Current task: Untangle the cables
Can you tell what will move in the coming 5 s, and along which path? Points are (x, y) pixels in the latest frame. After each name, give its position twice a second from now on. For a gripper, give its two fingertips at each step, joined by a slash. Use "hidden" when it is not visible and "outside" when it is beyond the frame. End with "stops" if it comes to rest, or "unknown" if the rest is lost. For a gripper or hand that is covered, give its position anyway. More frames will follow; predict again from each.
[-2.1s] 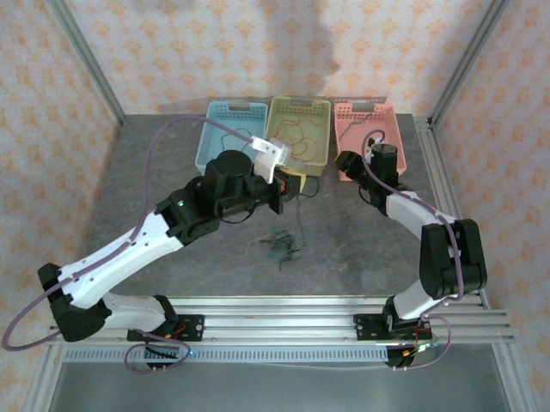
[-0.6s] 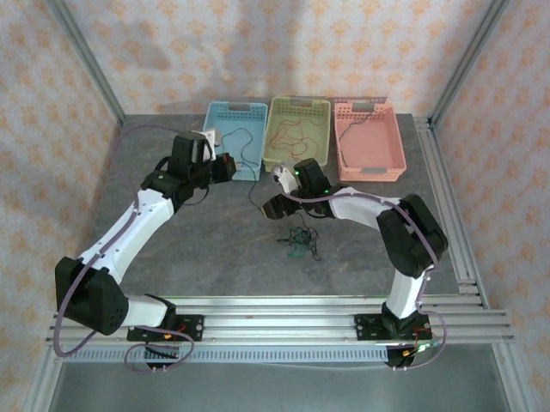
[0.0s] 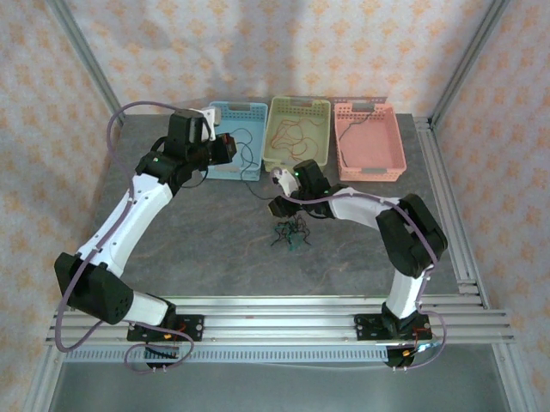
black cable: (257, 185) (277, 178) (289, 173) (289, 173) (289, 173) (297, 172) (318, 168) (318, 158) (287, 140) (256, 122) (237, 130)
green cable: (289, 235) (283, 225) (280, 219) (281, 219) (280, 220) (261, 221) (218, 218) (196, 218) (206, 221) (216, 224) (220, 224)
black cable: (290, 231) (287, 222) (284, 216) (285, 217) (284, 218) (270, 222) (238, 226) (220, 230) (223, 232) (226, 234) (227, 234)
black cable: (295, 231) (292, 223) (290, 218) (290, 218) (289, 220) (278, 225) (254, 228) (239, 229) stops
robot's left gripper: (233, 144)/(233, 144) (212, 167)/(237, 160) (249, 194)/(271, 196) (262, 203)/(278, 200) (267, 206)/(277, 203) (259, 200)/(259, 200) (173, 193)/(173, 193) (187, 201)/(187, 201) (209, 198)/(209, 198) (205, 202)/(205, 202) (204, 201)/(204, 201)
robot's right gripper: (270, 207)/(275, 203) (285, 186)/(286, 186) (284, 186)/(285, 186) (284, 186)/(285, 186) (284, 186)/(285, 186) (290, 184)/(290, 184) (350, 171)/(351, 172) (343, 169)/(344, 169) (294, 134)/(295, 134) (254, 108)/(254, 108) (234, 127)/(235, 128)

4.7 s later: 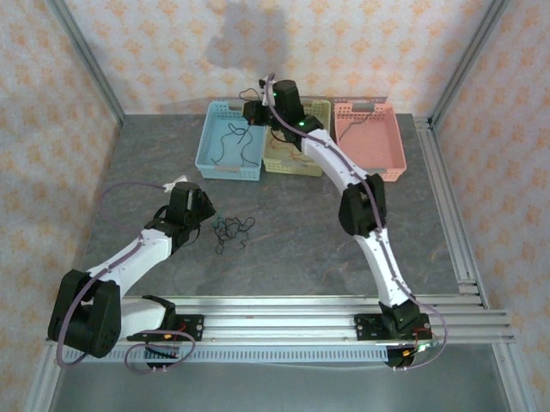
black cable: (243, 114) (232, 141) (234, 147) (243, 142) stops
green cable: (220, 225) (220, 224) (221, 224) (237, 220) (235, 223) (226, 227) (223, 227) (221, 227) (219, 212) (211, 209) (208, 212)
black cable: (227, 234) (227, 234) (227, 234) (232, 234) (234, 233) (233, 232) (233, 232) (232, 232) (243, 213) (264, 198) (280, 186)
black cable: (239, 229) (239, 229) (239, 229) (239, 229) (239, 229) (239, 230) (238, 232) (238, 233) (248, 224) (258, 216) (262, 213)
robot's left gripper: (205, 202)/(205, 201) (204, 201)/(204, 201) (204, 201)/(204, 201) (226, 198)/(226, 198) (230, 191)/(230, 191) (200, 198)/(200, 198) (200, 198)/(200, 198) (200, 198)/(200, 198) (187, 200)/(187, 200) (163, 212)/(163, 212) (160, 214)/(160, 214)
robot's right gripper: (242, 110)/(242, 110) (231, 132)/(232, 132) (232, 135)/(244, 136) (260, 150)/(271, 147) (262, 202)/(270, 194) (240, 220)/(247, 209) (227, 223)/(233, 213) (221, 223)/(224, 218) (242, 209)/(242, 209) (280, 173)/(280, 173) (305, 164)/(305, 164)

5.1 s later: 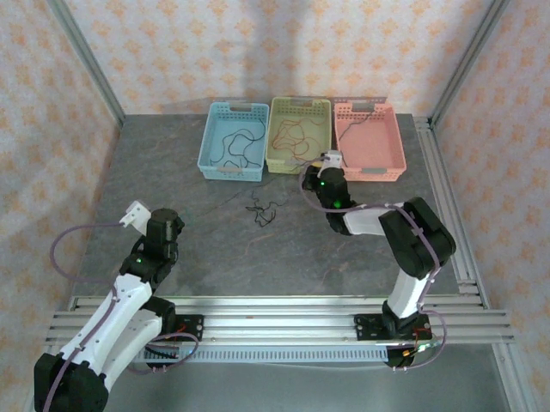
green cable: (208, 213) (188, 221) (211, 192) (234, 163) (292, 133) (339, 143) (351, 155) stops
black cable: (283, 184) (297, 183) (298, 183) (299, 183) (313, 191) stops
black cable: (263, 213) (271, 208) (271, 208) (271, 208) (280, 206) stops
robot's left gripper: (159, 214)/(159, 214) (163, 214)/(163, 214) (191, 201)/(191, 201) (209, 147)/(209, 147) (273, 113)/(273, 113) (336, 123)/(336, 123) (345, 136)/(348, 136) (325, 128)/(345, 122) (249, 158)/(270, 154) (276, 191)/(292, 192) (278, 194)/(290, 195)
robot's right gripper: (312, 164)/(312, 164) (318, 160)/(318, 160) (317, 159)/(317, 159) (322, 160)/(322, 160) (341, 172)/(341, 172) (348, 178)/(348, 178) (347, 177)/(347, 177) (345, 177)/(345, 177) (343, 176)/(343, 176) stops

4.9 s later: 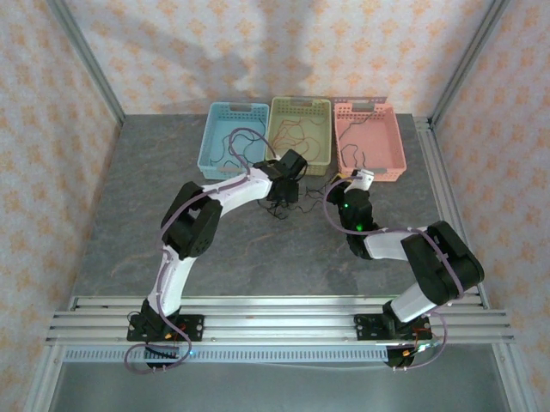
black cable: (315, 194) (315, 194) (315, 194) (313, 195) (327, 192) (319, 173) (300, 150) (274, 129) (250, 129) (242, 136) (241, 137)
black cable: (283, 205) (283, 205) (283, 205) (276, 207) hidden hidden hidden (206, 218) (205, 216) (208, 211) (217, 202)
robot's left gripper: (278, 194)/(291, 195) (279, 195)/(286, 195) (280, 196)/(285, 196) (282, 198)/(282, 198) (205, 168)/(205, 168) (169, 187)/(169, 187) (211, 195)/(211, 195) (204, 202)/(204, 202) (203, 202)/(203, 202) (204, 201)/(204, 201) (214, 197)/(214, 197)
robot's right gripper: (340, 175)/(340, 175) (339, 175)/(339, 175) (339, 176)/(339, 176) (339, 176)/(339, 176) (353, 180)/(353, 180) (360, 183)/(360, 183) (331, 153)/(331, 153) (283, 93)/(283, 93) (249, 94)/(250, 94) (246, 121)/(255, 123) (277, 141)/(290, 139)

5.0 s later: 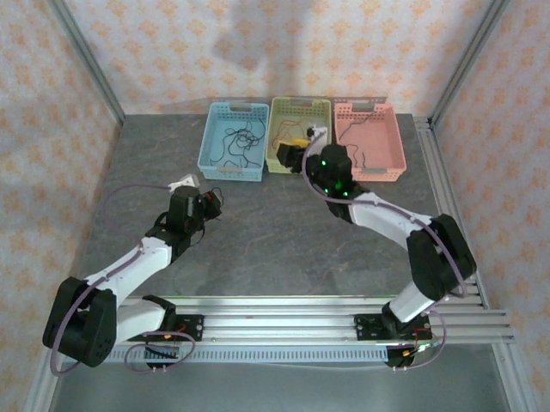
black cable: (217, 202) (232, 199) (239, 198) (244, 199) (248, 201) (253, 201) (265, 192) (278, 183) (275, 183) (267, 183) (260, 183)
robot's left gripper: (215, 197)/(215, 197) (234, 196)/(234, 196) (238, 193)/(238, 193) (244, 194)/(244, 194) (248, 197)/(248, 197) (250, 198)/(250, 198) (246, 194)/(246, 194) (244, 197)/(246, 197) (254, 202)/(268, 196) (265, 200)/(265, 200) (226, 187)/(226, 187)
robot's right gripper: (279, 143)/(291, 142) (261, 198)/(272, 192) (257, 197)/(268, 189) (251, 202)/(261, 192) (252, 203)/(258, 196) (255, 200)/(255, 200) (284, 184)/(284, 184) (297, 182)/(297, 182) (293, 181)/(293, 181) (293, 181)/(294, 181) (288, 183)/(288, 183)

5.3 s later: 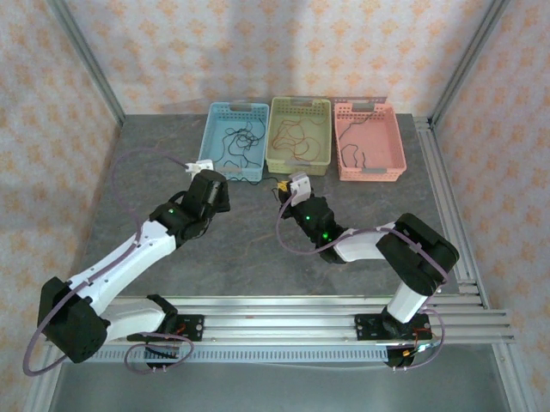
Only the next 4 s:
black cable: (255, 183) (252, 182) (254, 181) (259, 178) (265, 184) (261, 179) (249, 163) (246, 152) (247, 168)
robot's left gripper: (213, 188)/(213, 188) (205, 185)/(207, 184) (183, 189)/(214, 185) (186, 181)/(219, 178) (214, 186)/(243, 188) (231, 187)/(239, 188) (226, 183)/(227, 183) (221, 184)/(221, 184) (225, 202)/(225, 202)
robot's right gripper: (283, 183)/(283, 183) (280, 181)/(280, 181) (283, 181)/(283, 181) (291, 182)/(291, 182) (287, 186)/(287, 186) (287, 186)/(287, 186) (280, 188)/(295, 181) stops

